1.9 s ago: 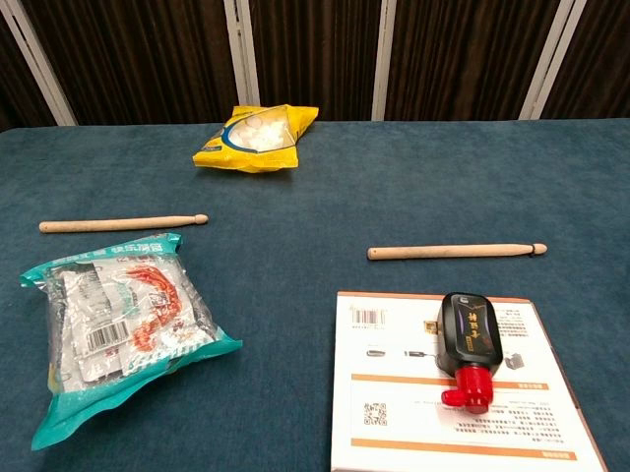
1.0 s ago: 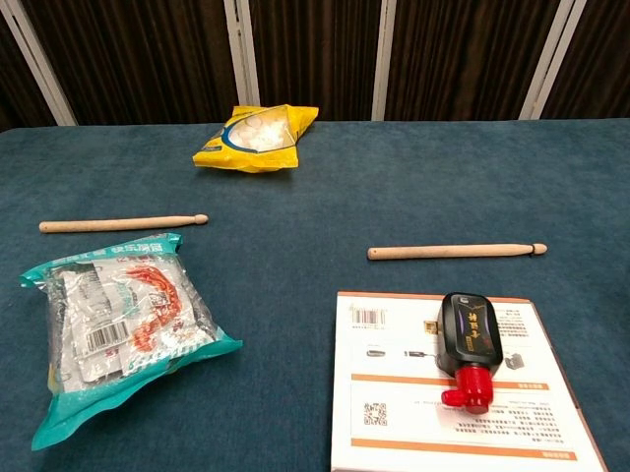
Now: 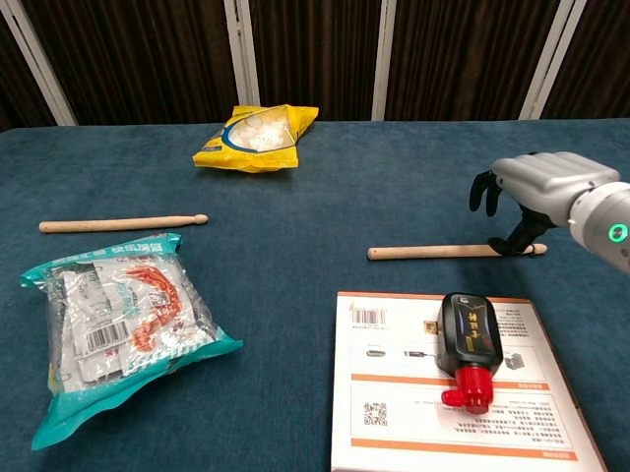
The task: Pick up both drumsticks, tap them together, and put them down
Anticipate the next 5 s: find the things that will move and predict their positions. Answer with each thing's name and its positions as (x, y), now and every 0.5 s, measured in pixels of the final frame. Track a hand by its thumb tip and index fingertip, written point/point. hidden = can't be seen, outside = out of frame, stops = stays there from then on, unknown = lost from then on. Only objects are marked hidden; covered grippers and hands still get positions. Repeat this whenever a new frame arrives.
wooden drumstick with black ring: (457, 252) (457, 252) (457, 252) (457, 254) (453, 255) (450, 249) (445, 230) (445, 145) (440, 77) (454, 39) (481, 34)
left robot hand: outside outside outside outside outside outside outside outside outside (13, 185)/(20, 159) (38, 200)/(42, 178)
right robot hand: (491, 242)/(474, 208) (487, 257)/(475, 234) (474, 263)/(465, 243) (472, 265)/(464, 247) (467, 268)/(459, 248) (459, 262)/(454, 244) (449, 241)/(448, 224) (455, 163)/(467, 146) (456, 101)/(471, 83) (469, 63)/(483, 44) (494, 57)/(507, 38)

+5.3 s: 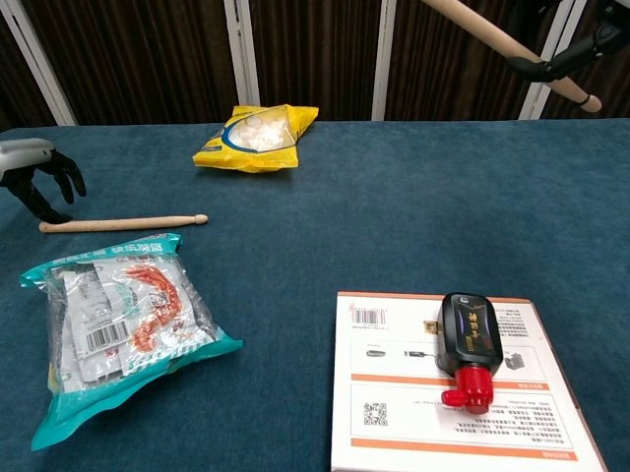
wooden drumstick with black ring: (494, 37) (500, 37) (505, 37) (507, 38) (507, 40) (507, 40) (512, 39) (514, 39) (513, 39) (508, 35) (473, 23)
plain wooden drumstick: (124, 224) (124, 224) (121, 227) (118, 229) (116, 228) (115, 227) (109, 226) (108, 217) (109, 206) (124, 137) (141, 70)
left robot hand: (69, 218)/(71, 202) (95, 229)/(93, 217) (98, 236)/(93, 224) (101, 239)/(93, 228) (96, 241)/(88, 230) (96, 242)/(86, 230) (91, 240)/(79, 227) (89, 232)/(78, 218) (93, 221)/(78, 207) (101, 157)/(87, 137) (124, 94)/(108, 69)
right robot hand: (510, 63)/(522, 43) (515, 64)/(527, 43) (522, 65)/(534, 45) (525, 67)/(537, 47) (526, 71)/(539, 51) (526, 70)/(540, 50) (530, 69)/(543, 49) (532, 69)/(544, 49) (529, 67)/(543, 48) (524, 63)/(537, 44) (488, 50)/(501, 31)

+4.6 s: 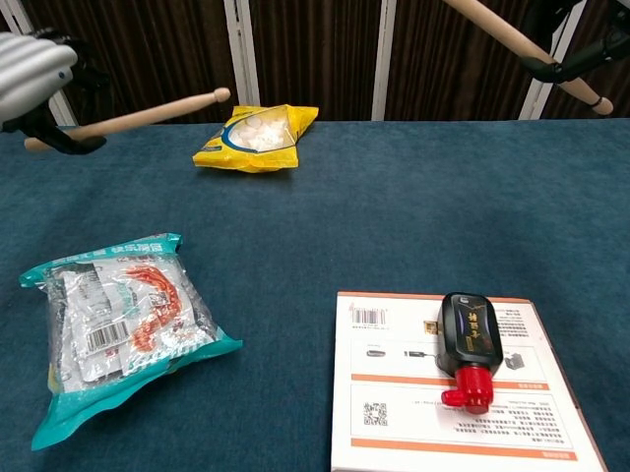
wooden drumstick with black ring: (507, 34) (464, 20) (421, 7) (367, 5) (336, 12) (336, 5) (381, 16) (426, 48) (435, 118) (411, 146) (412, 152)
plain wooden drumstick: (128, 121) (144, 58) (169, 8) (221, 13) (239, 19) (249, 26) (202, 53) (129, 91) (47, 146) (66, 186) (98, 207)
left robot hand: (102, 142)/(89, 120) (130, 82)/(113, 56) (161, 36)/(143, 9) (203, 46)/(187, 26) (217, 57)/(200, 38) (228, 70)/(211, 52) (177, 95)/(164, 75) (98, 128)/(89, 106) (13, 171)/(2, 151) (34, 200)/(23, 185) (64, 201)/(79, 180)
right robot hand: (523, 62)/(535, 43) (479, 47)/(493, 29) (432, 32)/(448, 13) (378, 26)/(396, 8) (343, 30)/(365, 14) (331, 18)/(355, 3) (381, 26)/(395, 9) (434, 57)/(436, 38) (444, 126)/(440, 109) (420, 154)/(419, 137) (419, 161)/(419, 144)

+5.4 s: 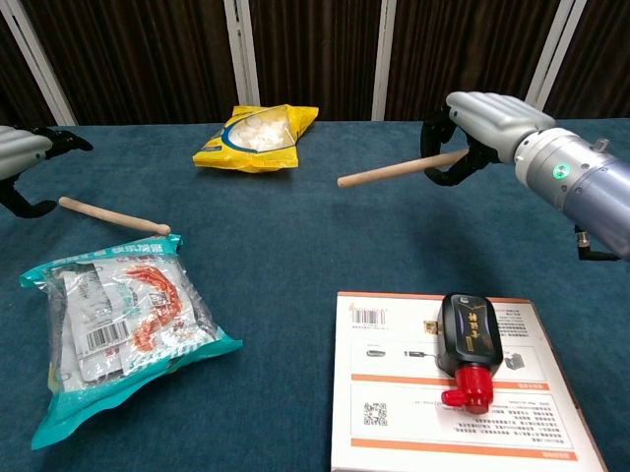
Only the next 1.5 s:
wooden drumstick with black ring: (421, 164) (427, 194) (428, 183) (428, 183)
plain wooden drumstick: (115, 216) (126, 217) stops
right robot hand: (427, 171)/(426, 155) (482, 200)/(471, 114) (543, 173)/(549, 66) outside

